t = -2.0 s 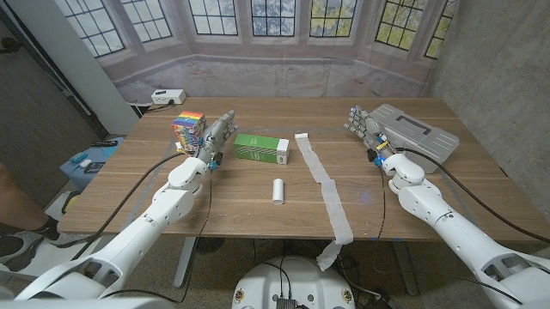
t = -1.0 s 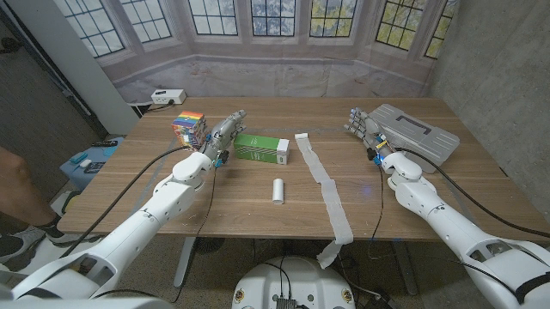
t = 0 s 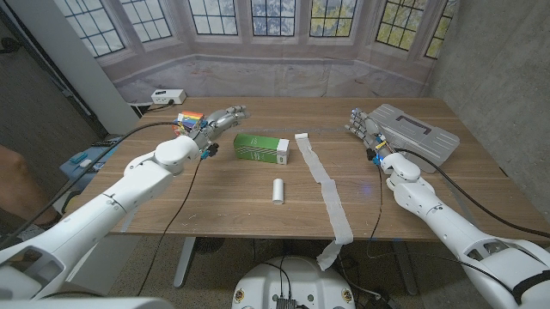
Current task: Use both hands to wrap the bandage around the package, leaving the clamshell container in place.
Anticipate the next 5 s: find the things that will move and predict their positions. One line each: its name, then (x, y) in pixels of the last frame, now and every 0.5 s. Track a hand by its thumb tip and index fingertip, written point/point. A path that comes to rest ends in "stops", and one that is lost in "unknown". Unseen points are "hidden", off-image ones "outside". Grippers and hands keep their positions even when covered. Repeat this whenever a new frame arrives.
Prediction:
left robot hand: (247, 115)/(246, 107) (253, 117)/(250, 106) (250, 122)/(247, 108) (246, 127)/(243, 109) (243, 130)/(245, 110) (245, 136)/(251, 116) (242, 139)/(251, 120) (238, 141)/(250, 122) (236, 142)/(250, 124) (237, 146)/(250, 127) (238, 149)/(252, 129)
right robot hand: (345, 127)/(353, 111) (347, 125)/(356, 109) (348, 125)/(357, 109) (349, 125)/(357, 109) (350, 127)/(358, 111) (352, 129)/(361, 112) (353, 130)/(363, 115) (355, 133)/(364, 117) (357, 135)/(366, 119) stops

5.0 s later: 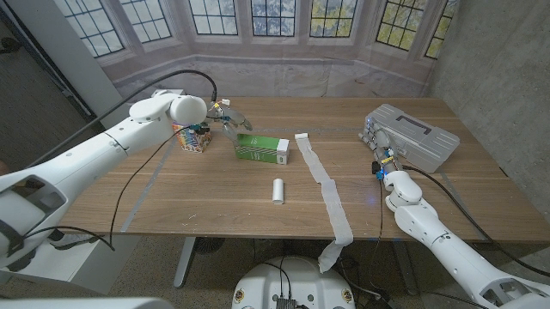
left robot hand: (238, 149)/(252, 129) (242, 150)/(253, 133) (242, 151)/(253, 134) (242, 153)/(253, 136) (243, 154)/(253, 137) (244, 154)/(255, 137) (244, 155)/(255, 138) (244, 157)/(254, 139) (243, 158)/(254, 140) stops
right robot hand: (359, 135)/(369, 119) (359, 135)/(370, 119) (359, 136)/(370, 120) (358, 135)/(369, 120) (356, 133)/(367, 118) (353, 130)/(362, 115) (347, 128)/(353, 111) (339, 126)/(342, 109) (330, 124)/(328, 110) (321, 123)/(315, 111) (313, 121)/(306, 111)

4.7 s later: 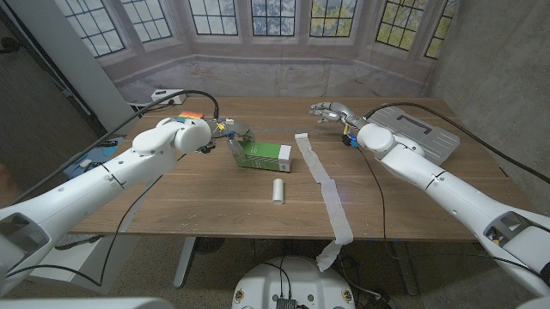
right robot hand: (318, 122)/(309, 112) (310, 120)/(304, 111) (301, 118)/(298, 111) (298, 120)/(294, 113) (298, 124)/(293, 117) (297, 129)/(292, 120) (298, 133)/(294, 126) (300, 137)/(296, 131) (301, 138)/(297, 133) stops

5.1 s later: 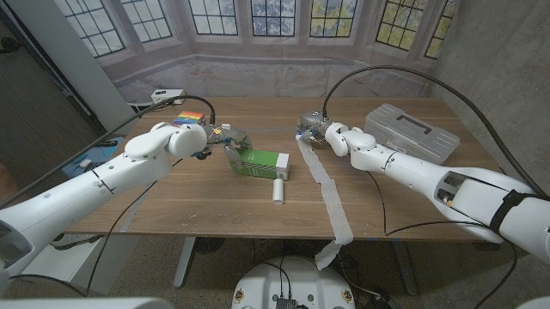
green and white box: (260, 164) (260, 165) (261, 165) (263, 166) (266, 164) (270, 161) (271, 160) (273, 156) (278, 154) (281, 153) (284, 153)
white bandage strip: (331, 194) (331, 194) (331, 194) (330, 193) (329, 192) (328, 191) (326, 189) (322, 187) stops
left robot hand: (241, 167)/(252, 150) (241, 167)/(252, 151) (243, 168)/(254, 152) (244, 168)/(255, 152) (247, 167)/(258, 150) (251, 164)/(261, 148) (252, 162)/(261, 145) (254, 160)/(262, 142) (259, 159)/(266, 141) (262, 158)/(269, 140) (265, 159)/(272, 141)
right robot hand: (301, 138)/(297, 136) (300, 139)/(298, 136) (299, 138)/(299, 134) (298, 134)/(298, 130) (293, 129)/(295, 125) (290, 124)/(291, 120) (285, 121)/(287, 117) (282, 118)/(284, 114) (276, 115)/(278, 111) stops

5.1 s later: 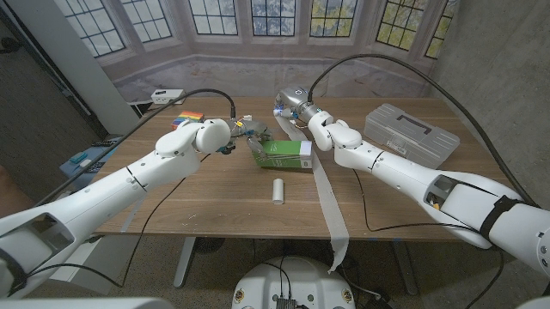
white bandage strip: (324, 185) (324, 185) (324, 184) (325, 182) (324, 180) (322, 177) (311, 175) (304, 174) stops
right robot hand: (275, 112)/(278, 108) (273, 112)/(276, 108) (268, 112)/(271, 106) (262, 112)/(265, 106) (256, 110)/(259, 105) (250, 107)/(252, 102) (245, 102)/(248, 97) (244, 97)/(248, 92) (255, 93)/(259, 88) (267, 90)/(270, 85) (274, 88)/(278, 83)

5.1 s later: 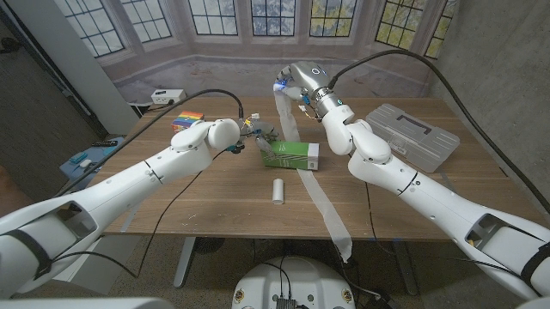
green and white box: (290, 155) (292, 152) (294, 148) (296, 145) (299, 143) (300, 142) (301, 140) (303, 137) (305, 134) (306, 129) (309, 124)
white bandage strip: (306, 174) (310, 173) (315, 173) (318, 173) (320, 173) (321, 173) (321, 170) (322, 168) (324, 165) (326, 161) (327, 156)
left robot hand: (272, 158)/(278, 140) (275, 154)/(281, 136) (277, 150)/(283, 133) (280, 147)/(285, 129) (282, 145)/(287, 127) (283, 144)/(288, 126) (285, 142)/(289, 125) (287, 139)/(291, 122) (289, 136)/(293, 118) (291, 132)/(295, 114) (293, 128)/(298, 109)
right robot hand: (275, 88)/(279, 82) (278, 87)/(283, 82) (279, 89)/(284, 83) (281, 91)/(286, 85) (282, 95)/(288, 89) (283, 97)/(289, 91) (285, 100)/(290, 94) (286, 104)/(292, 99) (288, 110)/(294, 105) (289, 119)/(296, 114) (290, 127)/(297, 121)

